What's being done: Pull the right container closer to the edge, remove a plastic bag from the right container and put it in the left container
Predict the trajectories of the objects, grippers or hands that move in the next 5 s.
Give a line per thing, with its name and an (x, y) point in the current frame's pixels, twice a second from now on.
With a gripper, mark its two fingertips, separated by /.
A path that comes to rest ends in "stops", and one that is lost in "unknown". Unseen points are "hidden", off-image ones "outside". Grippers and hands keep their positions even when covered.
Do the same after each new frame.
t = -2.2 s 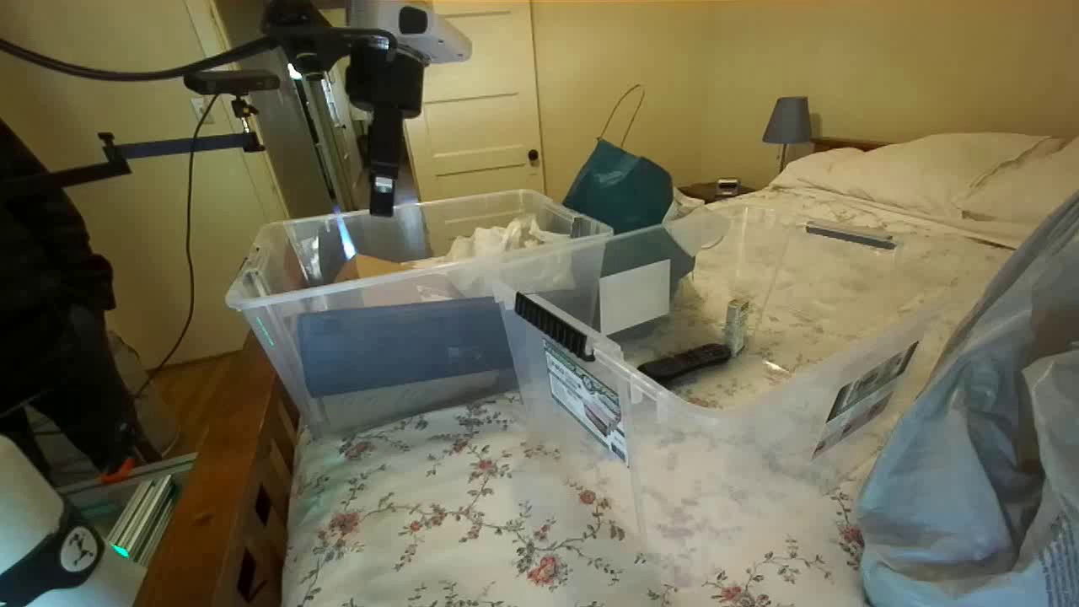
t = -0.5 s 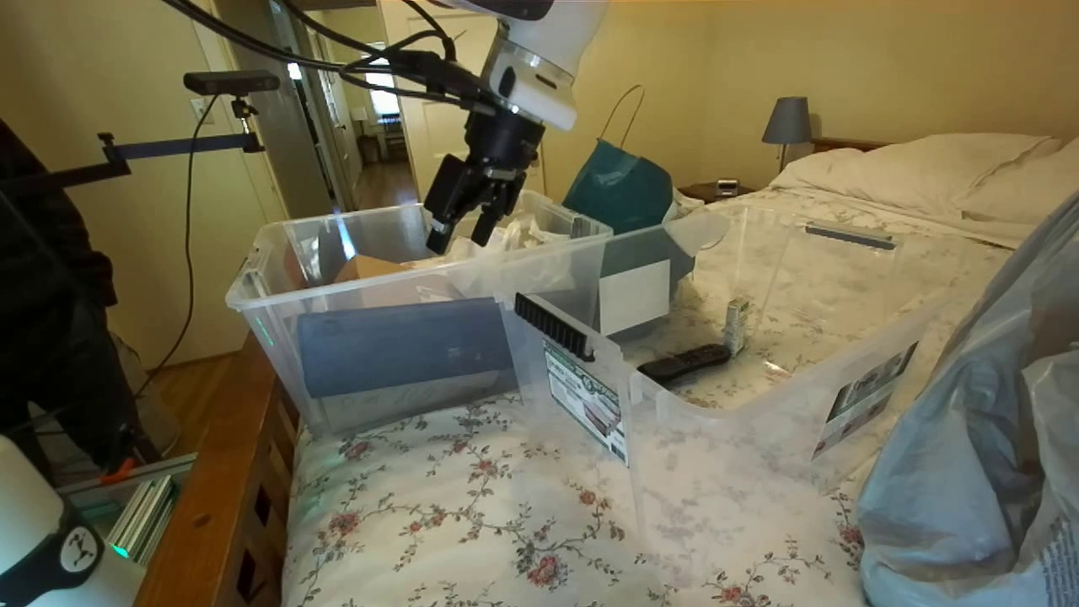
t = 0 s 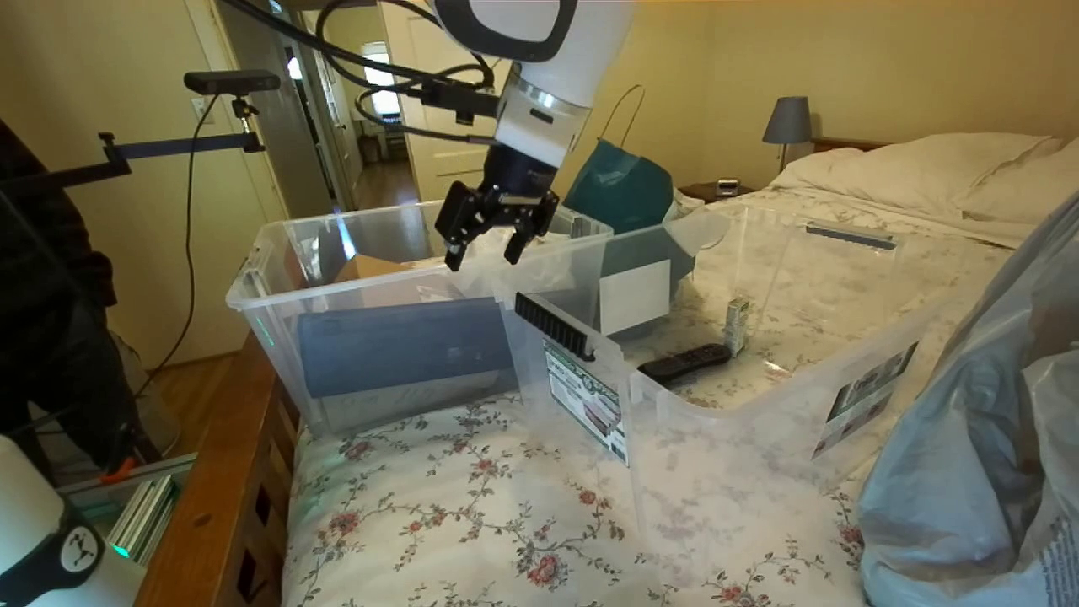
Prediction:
clear plastic container with labels: (715, 371) (715, 371) (715, 371) (715, 371) (715, 371) (715, 371) (713, 374) (711, 379) (708, 384) (639, 400) (560, 418)
small clear plastic bag: (715, 410) (715, 410) (715, 410) (715, 410) (715, 410) (715, 410) (707, 413) (693, 420) (680, 427) (645, 449) (607, 474)
black remote control: (685, 363) (685, 363) (685, 363) (685, 363) (685, 363) (685, 363) (679, 364) (669, 366) (659, 369) (618, 383) (572, 400)
small white carton: (737, 325) (737, 325) (737, 325) (737, 325) (737, 325) (737, 325) (733, 327) (725, 330) (718, 333) (683, 348) (644, 364)
gripper: (454, 270)/(509, 265) (498, 300)/(560, 289) (459, 306)/(519, 287) (470, 296)/(530, 275) (502, 304)/(559, 277) (502, 329)/(550, 307) (519, 330)/(538, 321) (524, 324)/(529, 322) (466, 329)/(472, 327) (368, 361)/(375, 359) (294, 315)/(302, 313)

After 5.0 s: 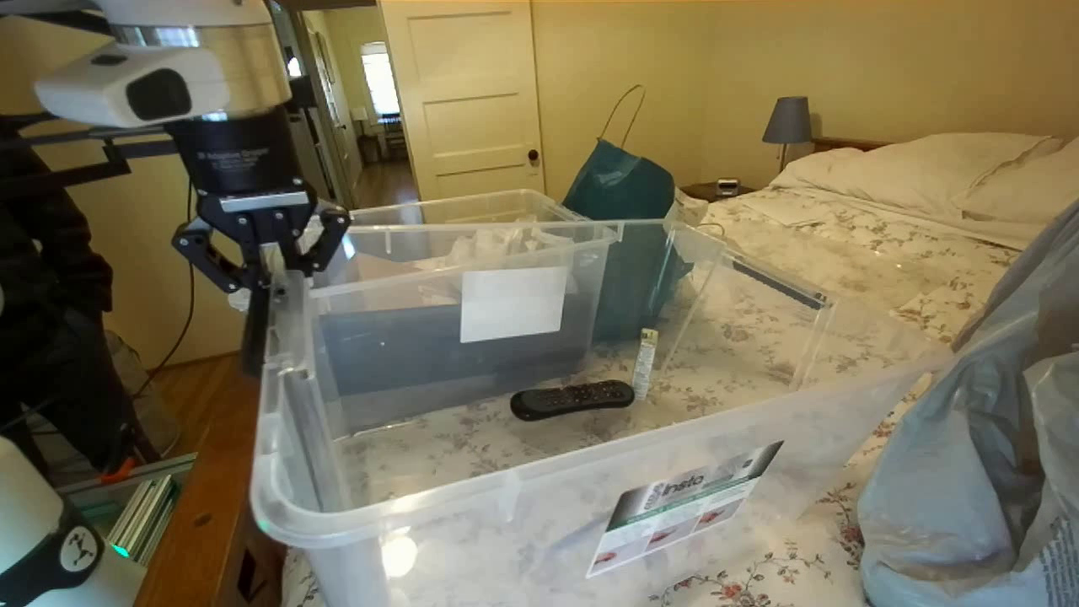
clear plastic container with labels: (560, 418) (526, 435) stops
small clear plastic bag: (607, 474) (607, 497) stops
black remote control: (572, 400) (568, 422) stops
gripper: (294, 315)/(302, 313) (240, 289)/(295, 277) (259, 266)/(359, 231) (360, 251)/(451, 221) (473, 258)/(543, 236) (550, 287)/(589, 264) (626, 349)/(642, 329) (689, 400)/(697, 376) (652, 404)/(652, 383) (614, 462)/(599, 452) (665, 556)/(645, 541)

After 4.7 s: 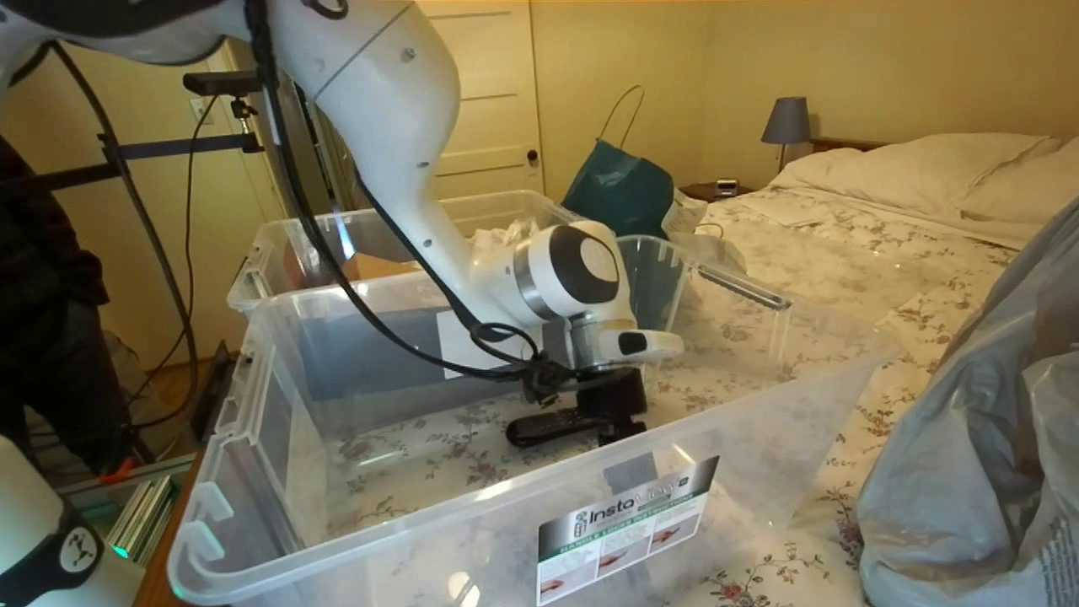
small clear plastic bag: (607, 497) (607, 497) hidden hidden (651, 499) (631, 403) (608, 292) (564, 186) (502, 126) (455, 146) hidden
gripper: (644, 526)/(625, 514) (668, 559)/(647, 543) (664, 604)/(652, 577) (657, 602)/(651, 582) (663, 561)/(652, 539) (647, 417)/(632, 404) (600, 263)/(584, 265) (590, 230)/(573, 235) (506, 141)/(488, 152) (492, 151)/(474, 160) (421, 215)/(403, 217)

